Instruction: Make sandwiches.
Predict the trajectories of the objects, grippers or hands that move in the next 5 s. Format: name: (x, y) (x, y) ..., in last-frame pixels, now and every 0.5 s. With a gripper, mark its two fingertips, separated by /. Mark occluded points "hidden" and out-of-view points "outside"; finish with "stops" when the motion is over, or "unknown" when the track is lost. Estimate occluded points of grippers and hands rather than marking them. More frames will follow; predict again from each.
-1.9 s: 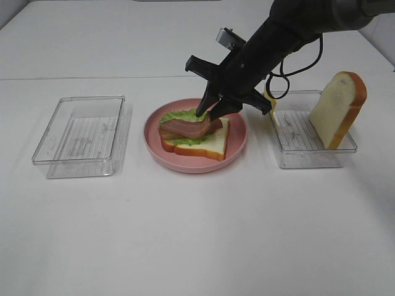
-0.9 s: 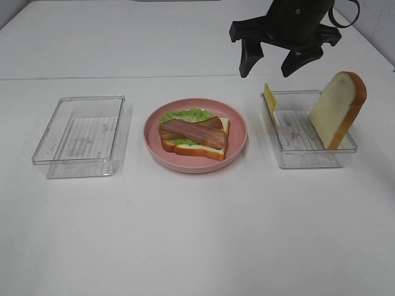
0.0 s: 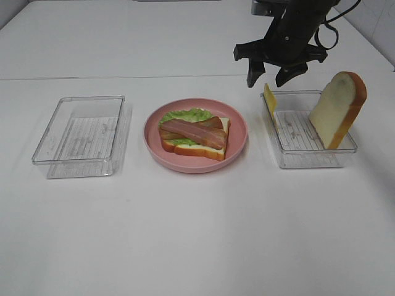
yellow cheese slice: (271, 106) (271, 106) (271, 106) (271, 104) (265, 69) (199, 93) (174, 114) (187, 120) (196, 126) stops
black robot gripper: (250, 86)/(278, 86) (260, 97)/(283, 97) (268, 104)/(281, 103) (268, 102)/(271, 101) (262, 65)/(266, 64) (198, 86)/(201, 86) (177, 106)/(181, 106) (196, 112)/(199, 111) (195, 106)/(225, 106) (252, 80)/(295, 80) (325, 55)/(372, 54)

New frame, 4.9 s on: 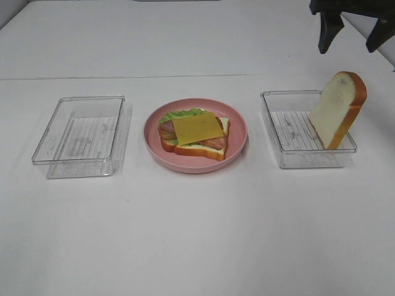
white bread slice: (338, 110) (338, 110) (336, 110) (325, 90) (289, 58) (207, 48) (170, 90) (174, 109) (181, 117) (186, 123) (188, 126)
black robot gripper: (323, 52)/(370, 51) (337, 69)/(385, 70) (339, 88)/(368, 85) (332, 74)/(352, 70) (301, 41)/(320, 40) (222, 29)/(240, 32) (183, 74)/(199, 77) (187, 94)/(203, 98) (199, 99)/(222, 103) (211, 98)/(247, 106) (241, 87)/(286, 94)

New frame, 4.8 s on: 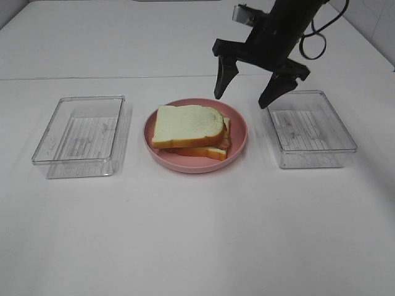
black robot gripper: (218, 98)/(262, 107) (275, 71)/(323, 74) (333, 43)/(384, 41) outside outside outside outside outside outside outside outside

